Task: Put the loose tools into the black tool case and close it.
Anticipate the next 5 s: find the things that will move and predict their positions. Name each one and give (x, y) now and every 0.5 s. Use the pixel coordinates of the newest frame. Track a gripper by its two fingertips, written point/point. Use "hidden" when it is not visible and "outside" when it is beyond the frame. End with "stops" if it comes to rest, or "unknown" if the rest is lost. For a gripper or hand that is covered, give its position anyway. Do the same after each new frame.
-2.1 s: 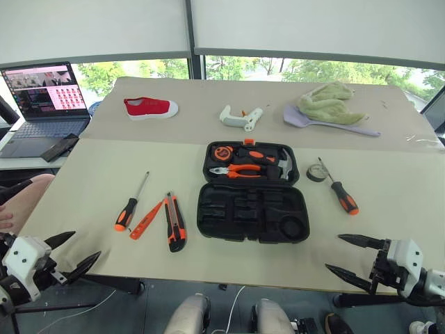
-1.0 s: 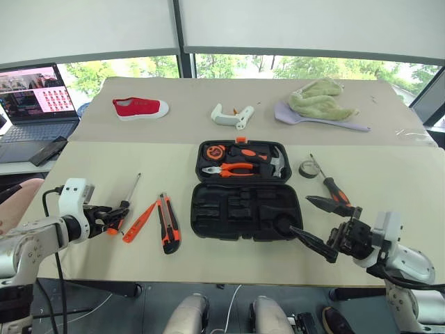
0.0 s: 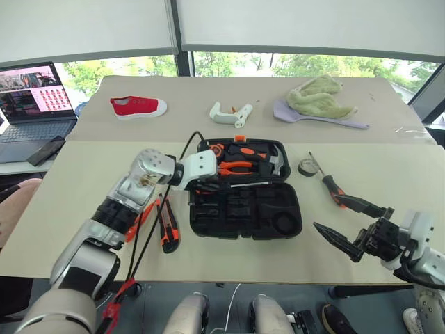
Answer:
black and orange screwdriver: (231, 186) (241, 190) (241, 190) (241, 192) (232, 191) stops
black and orange screwdriver: (332, 183) (332, 183) (332, 183) (332, 183) (325, 181) (326, 181) (321, 183) (284, 188) (254, 193) (252, 198) (250, 198)
left gripper: (217, 185)/(221, 189) (228, 188)/(233, 198) (238, 187)/(240, 189) (239, 189)/(241, 191) (176, 186)/(188, 213) (164, 194)/(176, 222) (163, 195)/(176, 226) (160, 199)/(172, 229) (156, 202)/(169, 231) stops
right gripper: (334, 196)/(313, 223) (332, 201)/(310, 226) (332, 205)/(309, 228) (335, 202)/(311, 223) (396, 242)/(362, 248) (370, 216)/(348, 221) (335, 188)/(325, 194) (300, 187)/(294, 196) (271, 187)/(269, 199) (266, 188)/(268, 200) (250, 185)/(250, 189)

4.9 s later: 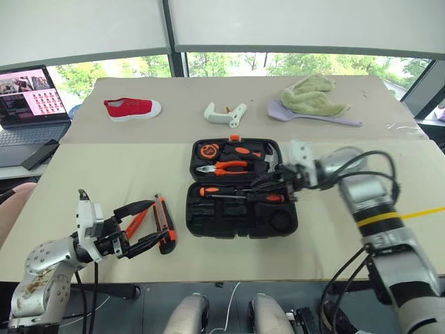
orange voltage tester pen: (140, 221) (140, 221) (140, 221) (140, 221) (140, 221) (163, 214) (193, 204) (213, 199) (217, 201) stops
left gripper: (155, 202)/(169, 231) (154, 202)/(169, 230) (143, 206)/(160, 229) (130, 212)/(149, 227) (116, 218)/(138, 226) (150, 204)/(165, 214) (183, 196)/(190, 206) (207, 193)/(208, 203) (212, 196)/(213, 205) (216, 197)/(218, 205) (221, 195)/(222, 200)
right gripper: (250, 183)/(250, 188) (246, 191)/(246, 194) (255, 190)/(254, 201) (272, 185)/(269, 210) (289, 180)/(284, 219) (298, 187)/(292, 225) (310, 189)/(304, 226) (315, 193)/(309, 229) (310, 193)/(301, 228) (307, 192)/(296, 227) (305, 192)/(295, 227)

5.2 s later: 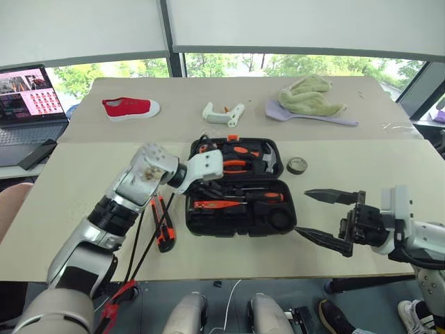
orange and black utility knife: (165, 223) (165, 223) (165, 223) (165, 223) (165, 223) (165, 223) (165, 221) (150, 219) (122, 221) (119, 220) (126, 207)
left gripper: (222, 194)/(224, 198) (207, 194)/(210, 201) (190, 188)/(195, 200) (174, 182)/(179, 198) (112, 211)/(134, 226) (136, 220)/(157, 225) (158, 222)/(174, 223) (143, 223)/(155, 227) (114, 221)/(130, 228) (112, 217)/(129, 225) (120, 206)/(134, 214)
right gripper: (304, 193)/(294, 228) (307, 196)/(297, 230) (312, 197)/(301, 231) (316, 198)/(305, 232) (309, 198)/(302, 234) (305, 197)/(299, 234) (302, 198)/(297, 236) (300, 199)/(295, 236) stops

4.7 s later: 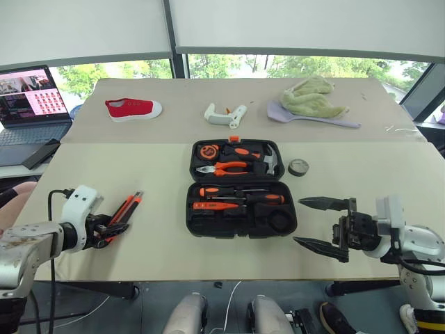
orange and black utility knife: (120, 219) (130, 200) (195, 204) (232, 216) (232, 221) stops
left gripper: (113, 218)/(129, 225) (125, 198)/(137, 207) (188, 198)/(191, 218) (216, 210)/(218, 225) (217, 215)/(220, 231) (238, 195)/(235, 225) (230, 214)/(230, 222) (230, 220)/(231, 223) (218, 201)/(217, 207) (165, 173)/(176, 198) (185, 167)/(197, 192)
right gripper: (298, 201)/(293, 238) (299, 202)/(294, 239) (311, 205)/(302, 239) (319, 211)/(307, 246) (320, 212)/(307, 246) (319, 208)/(306, 243) (319, 209)/(305, 243) (317, 207)/(301, 239) (340, 206)/(319, 232) (358, 208)/(333, 224) (318, 152)/(306, 176)

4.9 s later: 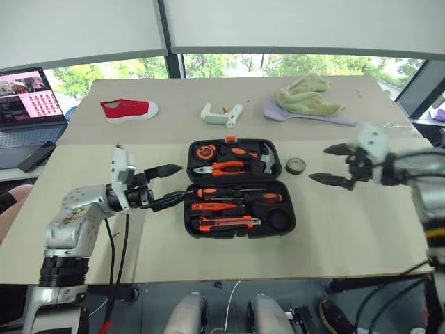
black and orange screwdriver: (232, 191) (232, 191) (232, 191) (232, 191) (232, 191) (232, 191) (232, 191) (232, 191) (236, 207) (238, 216) (238, 216)
black and orange screwdriver: (250, 199) (250, 199) (250, 199) (250, 199) (250, 199) (250, 199) (250, 199) (250, 199) (256, 216) (259, 226) (259, 226)
orange voltage tester pen: (218, 205) (218, 205) (218, 205) (218, 205) (218, 205) (218, 205) (218, 205) (218, 205) (221, 222) (222, 233) (222, 233)
orange and black utility knife: (229, 223) (229, 223) (229, 223) (229, 223) (229, 223) (229, 223) (229, 223) (229, 223) (233, 243) (235, 255) (235, 255)
black tape roll: (298, 166) (298, 166) (295, 165) (290, 187) (285, 210) (282, 215) (280, 217) (279, 218) (288, 241) (293, 255) (293, 254)
black tool case: (241, 189) (241, 189) (241, 189) (241, 189) (241, 189) (241, 189) (241, 189) (241, 189) (245, 206) (248, 216) (248, 216)
left gripper: (183, 168)/(195, 192) (194, 165)/(204, 193) (193, 177)/(200, 206) (197, 189)/(202, 221) (201, 200)/(203, 236) (198, 196)/(200, 223) (191, 187)/(192, 200) (191, 184)/(192, 187) (196, 197)/(197, 200) (202, 203)/(203, 206) (210, 189)/(210, 192)
right gripper: (323, 151)/(309, 175) (300, 157)/(293, 181) (293, 160)/(289, 171) (289, 186)/(285, 196) (285, 211)/(280, 222) (283, 207)/(280, 216) (283, 192)/(282, 198) (281, 182)/(281, 185) (290, 201)/(290, 204) (294, 208)/(294, 212) (288, 193)/(288, 196)

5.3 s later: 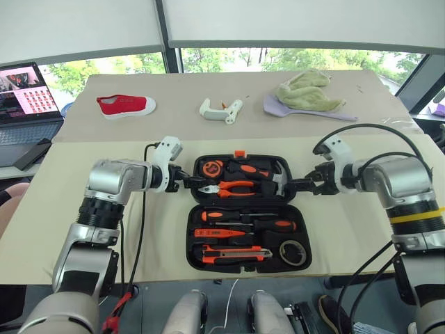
black tool case: (248, 216) (249, 213) (250, 208) (248, 208) (249, 240) (248, 241) (240, 208) stops
left gripper: (214, 181)/(215, 184) (210, 179)/(211, 182) (199, 173)/(199, 177) (185, 178)/(186, 185) (168, 208)/(174, 223) (194, 199)/(195, 202) (188, 207)/(188, 210) (206, 174)/(207, 176) (249, 198)/(249, 201) stops
right gripper: (284, 183)/(284, 186) (287, 179)/(287, 183) (292, 178)/(292, 182) (303, 192)/(303, 198) (312, 249)/(310, 262) (300, 289)/(300, 292) (280, 212)/(280, 214) (290, 210)/(290, 213) (283, 220)/(283, 222) (276, 220)/(276, 222) (277, 216)/(277, 218)

